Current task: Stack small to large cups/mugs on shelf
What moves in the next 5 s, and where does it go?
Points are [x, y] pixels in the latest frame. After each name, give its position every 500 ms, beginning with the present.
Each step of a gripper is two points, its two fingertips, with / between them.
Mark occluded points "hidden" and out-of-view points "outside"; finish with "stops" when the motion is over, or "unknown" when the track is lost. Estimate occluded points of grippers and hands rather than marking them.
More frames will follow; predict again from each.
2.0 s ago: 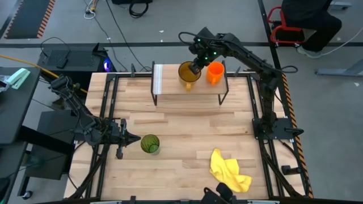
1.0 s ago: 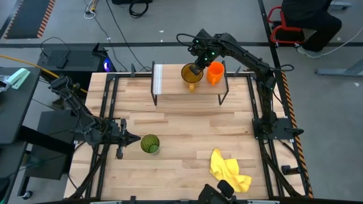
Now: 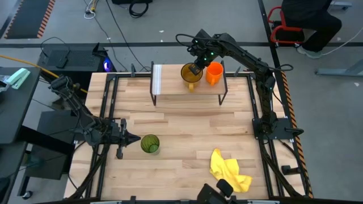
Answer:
robot's left gripper: [141, 138]/[141, 139] [141, 138]/[141, 138] [141, 138]/[141, 138] [141, 138]/[141, 139] [141, 138]/[141, 138] [133, 135]/[133, 136] [131, 125]/[131, 126] [134, 119]/[134, 119] [138, 125]/[138, 125] [141, 137]/[142, 138] [144, 136]/[146, 139]
robot's right gripper: [196, 68]/[196, 68] [195, 69]/[197, 67] [194, 67]/[197, 65] [193, 59]/[196, 56] [203, 66]/[206, 63] [212, 99]/[214, 94] [217, 131]/[219, 126] [217, 144]/[219, 140] stops

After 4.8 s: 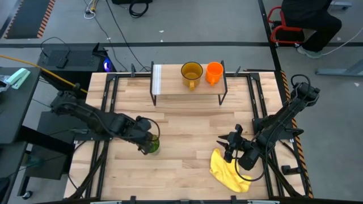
tall green glass: [150, 144] [149, 145] [147, 146] [147, 145] [147, 144] [147, 144] [148, 144] [148, 145] [157, 138] [165, 115] [168, 91]
robot's left gripper: [144, 139]/[145, 140] [145, 135]/[148, 138] [143, 135]/[146, 137] [139, 135]/[142, 137] [139, 135]/[142, 138] [142, 136]/[144, 139] [142, 137]/[144, 139] [143, 138]/[144, 138] [151, 133]/[151, 133] [160, 110]/[160, 110] [158, 83]/[158, 83]

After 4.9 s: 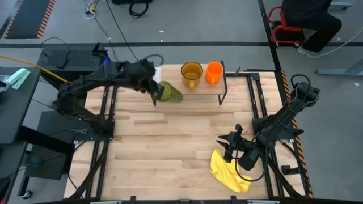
tall green glass: [168, 92] [167, 86] [166, 83] [166, 83] [166, 83] [165, 81] [164, 80] [164, 80] [165, 82] [162, 78] [157, 71]
robot's left gripper: [158, 88]/[158, 88] [156, 77]/[156, 77] [154, 78]/[154, 78] [154, 78]/[154, 78] [154, 78]/[154, 78] [153, 76]/[153, 76] [153, 75]/[153, 76] [153, 76]/[153, 76] [157, 79]/[157, 79] [155, 76]/[155, 76] [147, 69]/[147, 69]
robot's right gripper: [217, 141]/[218, 137] [221, 113]/[222, 112] [235, 95]/[235, 95] [242, 94]/[242, 94] [242, 98]/[242, 98] [237, 101]/[237, 101] [232, 97]/[232, 97] [229, 92]/[229, 92] [224, 92]/[224, 92] [220, 93]/[220, 93] [220, 94]/[220, 94]

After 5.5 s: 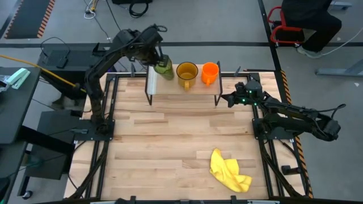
tall green glass: [164, 68] [163, 69] [163, 70] [163, 70] [162, 70] [162, 70] [163, 70] [162, 72] [160, 71] [161, 73] [160, 74]
robot's left gripper: [155, 64]/[156, 64] [154, 64]/[154, 64] [155, 66]/[155, 66] [156, 66]/[156, 66] [154, 65]/[154, 65] [154, 66]/[154, 66] [155, 66]/[155, 66] [154, 69]/[154, 69] [151, 67]/[152, 67] [152, 68]/[152, 68] [150, 70]/[151, 70]

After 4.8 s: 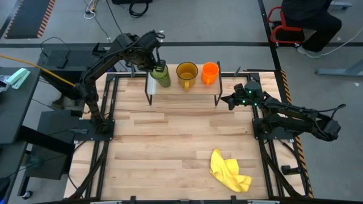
robot's left gripper: [151, 70]/[152, 70] [150, 69]/[150, 69] [149, 69]/[151, 69] [148, 69]/[152, 69] [148, 64]/[152, 65] [132, 64]/[135, 66] [125, 87]/[128, 89] [132, 99]/[134, 100] [138, 113]/[140, 115] [151, 135]/[151, 138] [147, 131]/[147, 134]
robot's right gripper: [220, 98]/[220, 98] [220, 98]/[220, 98] [220, 98]/[220, 98] [220, 98]/[220, 98] [220, 99]/[221, 98] [221, 99]/[221, 99] [221, 101]/[221, 101] [220, 110]/[220, 110] [227, 126]/[227, 126] [250, 143]/[250, 142] [250, 148]/[250, 147]

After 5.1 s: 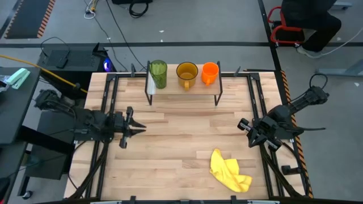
robot's left gripper: [147, 128]/[146, 131] [142, 116]/[142, 119] [137, 115]/[137, 118] [134, 115]/[134, 118] [134, 115]/[134, 118] [139, 118]/[138, 121] [141, 121]/[141, 123] stops
robot's right gripper: [249, 147]/[249, 147] [252, 140]/[251, 140] [260, 131]/[259, 130] [266, 125]/[265, 124] [273, 125]/[272, 124] [257, 125]/[256, 125] [242, 127]/[242, 127] [236, 129]/[236, 129] stops

